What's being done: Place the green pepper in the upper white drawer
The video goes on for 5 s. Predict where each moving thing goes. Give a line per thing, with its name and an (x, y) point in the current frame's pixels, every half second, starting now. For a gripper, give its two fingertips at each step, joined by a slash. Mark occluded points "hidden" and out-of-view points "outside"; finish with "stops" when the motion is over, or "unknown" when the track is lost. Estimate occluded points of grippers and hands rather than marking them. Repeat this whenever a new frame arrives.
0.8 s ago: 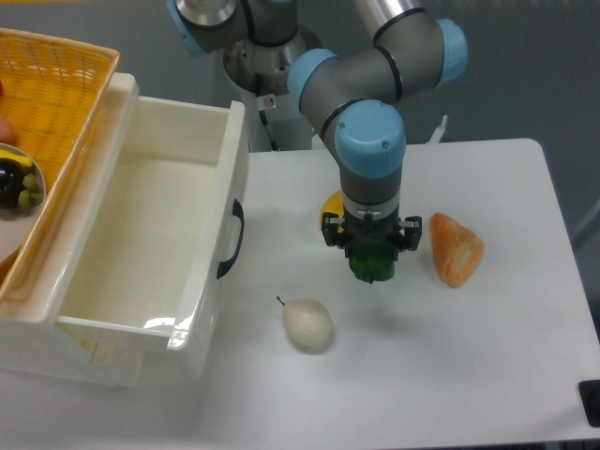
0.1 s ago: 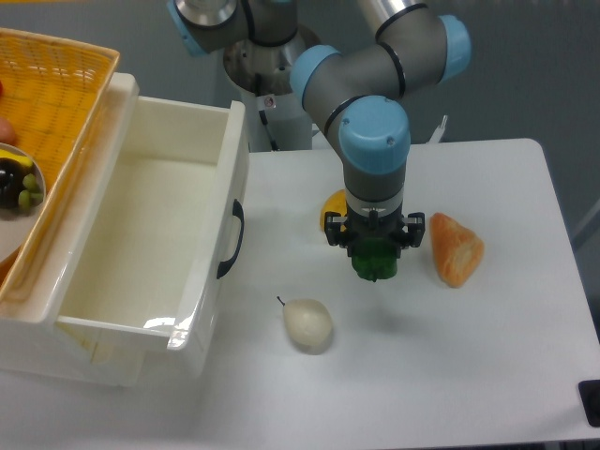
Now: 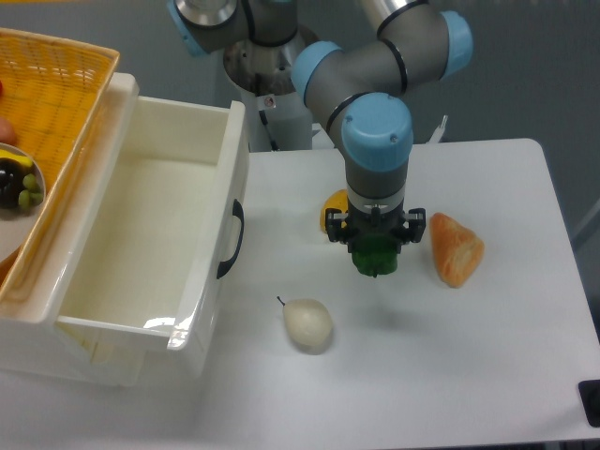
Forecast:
green bell pepper: (374, 253) (364, 235) (349, 210) (332, 178) (311, 163) (289, 160) (257, 164) (230, 170) (211, 179) (204, 185) (199, 188)
gripper: (386, 252)/(364, 252) (374, 230)/(352, 231) (360, 205)/(336, 208) (339, 172)/(316, 177) (320, 157)/(297, 161) (302, 154)/(279, 157) (267, 159)/(241, 160) (241, 166)/(213, 166) (219, 177)/(191, 176) (215, 183)/(185, 182) (211, 186)/(182, 184)

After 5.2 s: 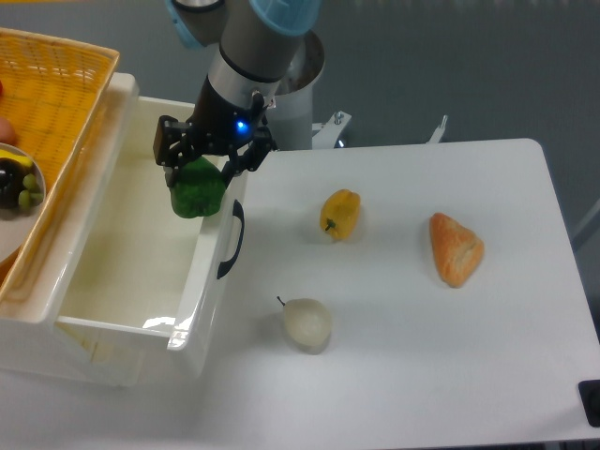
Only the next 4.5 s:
green bell pepper: (197, 188) (193, 194) (187, 192) (182, 189) (181, 191) (178, 197) (160, 223) (147, 260) (179, 235) (186, 224)
gripper: (210, 186)/(179, 184) (205, 194)/(173, 192) (204, 190)/(169, 187) (195, 186)/(160, 182) (199, 190)/(156, 185) (206, 191)/(156, 186) (214, 187)/(149, 178) (217, 186)/(151, 176) (315, 195)/(254, 196) (398, 195)/(337, 194)

